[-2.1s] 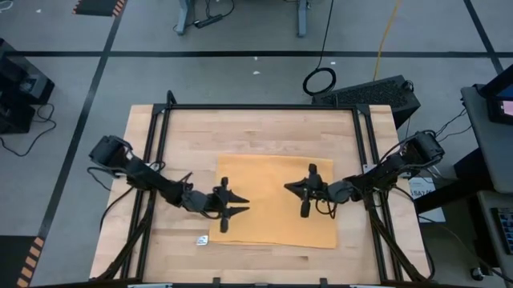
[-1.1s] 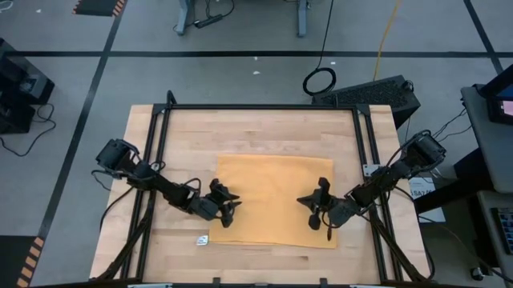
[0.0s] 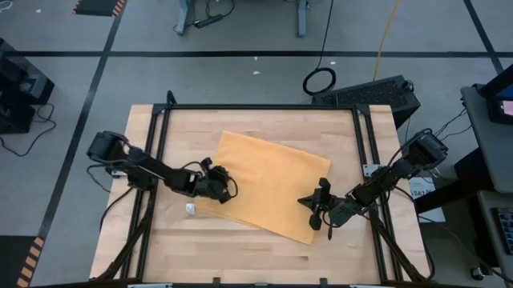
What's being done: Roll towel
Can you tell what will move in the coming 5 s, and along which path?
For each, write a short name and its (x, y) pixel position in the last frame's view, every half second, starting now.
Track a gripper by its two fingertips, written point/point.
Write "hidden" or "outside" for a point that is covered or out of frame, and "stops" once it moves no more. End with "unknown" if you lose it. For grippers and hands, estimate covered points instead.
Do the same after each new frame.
robot's left gripper: (229, 173)/(231, 178) (228, 205)/(230, 210) (226, 201)/(228, 206) (224, 188)/(226, 193) (209, 186)/(210, 192) (221, 193)/(221, 198) (237, 202)/(237, 208) (242, 199)/(243, 205) (241, 202)/(242, 208) stops
robot's right gripper: (298, 200)/(298, 200) (303, 199)/(303, 199) (303, 193)/(303, 193) (302, 201)/(302, 201) (299, 212)/(299, 212) (303, 207)/(303, 207) (336, 194)/(336, 189) (337, 199)/(337, 191) stops

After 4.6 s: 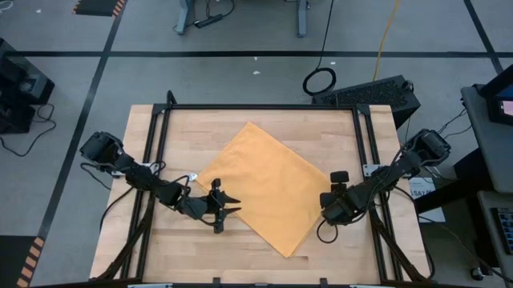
orange towel: (268, 187) (268, 187) (268, 187) (268, 187) (268, 187) (268, 186) (265, 191) (264, 194) (264, 194) (263, 190) (257, 186)
robot's left gripper: (241, 202)/(241, 209) (238, 201)/(239, 207) (236, 199)/(237, 205) (237, 201)/(237, 207) (233, 209)/(233, 215) (230, 204)/(230, 210) (223, 201)/(222, 207) (230, 220)/(228, 227) (248, 246)/(245, 253) (245, 227)/(244, 231) (227, 219)/(225, 223)
robot's right gripper: (335, 198)/(334, 192) (333, 202)/(333, 195) (301, 233)/(301, 224) (295, 242)/(298, 229) (293, 228)/(296, 220) (296, 221)/(296, 217) (282, 236)/(282, 236) (276, 232)/(276, 232) (284, 224)/(284, 224) (303, 223)/(303, 223) (319, 233)/(319, 223)

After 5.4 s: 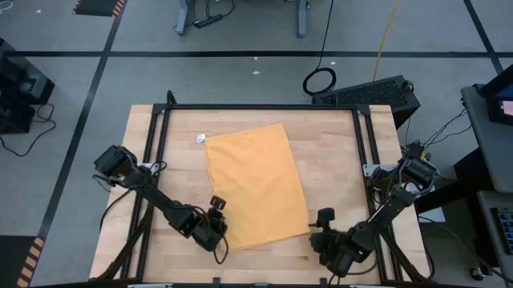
robot's left gripper: (225, 218)/(223, 221) (222, 215)/(220, 219) (223, 216)/(222, 221) (224, 232)/(223, 236) (216, 244)/(215, 254) (219, 250)/(218, 254) (220, 244)/(218, 251) (221, 246)/(221, 246) (224, 249)/(224, 249) (227, 249)/(227, 249) (228, 252)/(228, 253)
robot's right gripper: (310, 237)/(309, 225) (312, 236)/(311, 227) (307, 232)/(307, 226) (308, 233)/(308, 232) (296, 241)/(296, 241) (261, 240)/(261, 239) (248, 243)/(248, 243) (243, 240)/(243, 239) (244, 237)/(244, 237) (244, 243)/(243, 242) (241, 246)/(241, 245)

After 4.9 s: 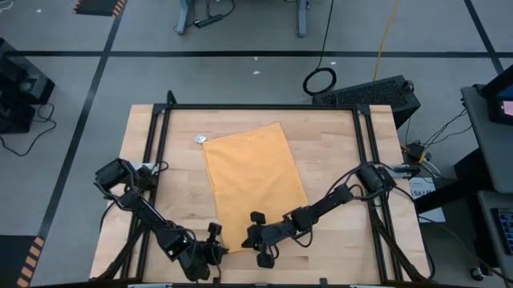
robot's left gripper: (228, 252)/(228, 252) (233, 254)/(233, 254) (234, 256)/(234, 256) (231, 258)/(228, 267) (238, 253)/(236, 264) (236, 252)/(236, 258) (235, 247)/(235, 248) (237, 239)/(237, 240) (238, 242)/(238, 242) (238, 242)/(238, 243) (233, 241)/(234, 252)
robot's right gripper: (242, 246)/(241, 245) (243, 245)/(243, 245) (246, 246)/(246, 245) (246, 243)/(246, 243) (246, 242)/(246, 242) (246, 242)/(246, 242) (246, 240)/(246, 238) (245, 245)/(245, 234) (242, 246)/(241, 235) (240, 241)/(240, 240) (240, 240)/(240, 240)

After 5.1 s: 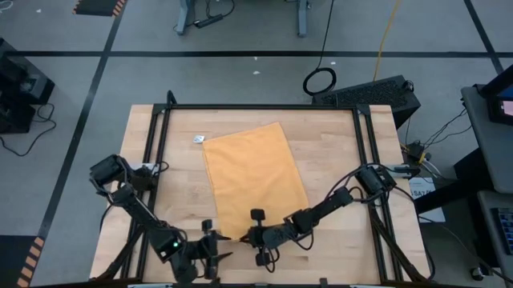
orange towel: (255, 184) (255, 184) (255, 184) (254, 185) (253, 187) (252, 189) (252, 190) (252, 190) (252, 190) (252, 190) (255, 195)
robot's left gripper: (232, 240)/(233, 254) (229, 234)/(232, 251) (233, 234)/(236, 244) (235, 238)/(235, 240) (230, 245)/(230, 246) (224, 244)/(224, 245) stops
robot's right gripper: (239, 240)/(239, 240) (238, 239)/(238, 239) (238, 239)/(238, 239) (237, 239)/(237, 239) (244, 239)/(244, 235) (300, 258)/(297, 246) (308, 243)/(306, 235) (310, 238)/(305, 230) (308, 235)/(302, 229) (302, 235)/(299, 231) (301, 242)/(301, 242)

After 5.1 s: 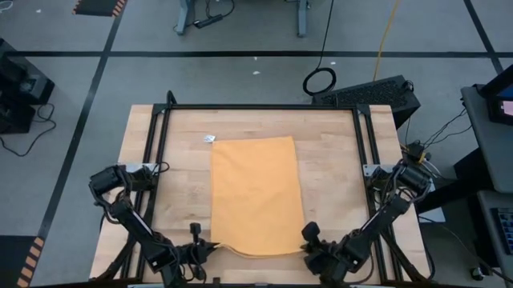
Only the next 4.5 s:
robot's left gripper: (220, 245)/(220, 246) (216, 236)/(216, 236) (213, 239)/(213, 240) (212, 247)/(212, 248) (209, 241)/(209, 242) (210, 238)/(210, 239) (210, 211)/(211, 211) (213, 211)/(213, 212) (214, 215)/(214, 216) (214, 216)/(214, 216)
robot's right gripper: (301, 247)/(301, 247) (294, 233)/(294, 232) (298, 234)/(298, 234) (298, 238)/(298, 238) (299, 241)/(299, 240) (291, 234)/(291, 234) (290, 222)/(290, 222) (290, 218)/(290, 218) (288, 214)/(288, 214) (293, 214)/(293, 214)

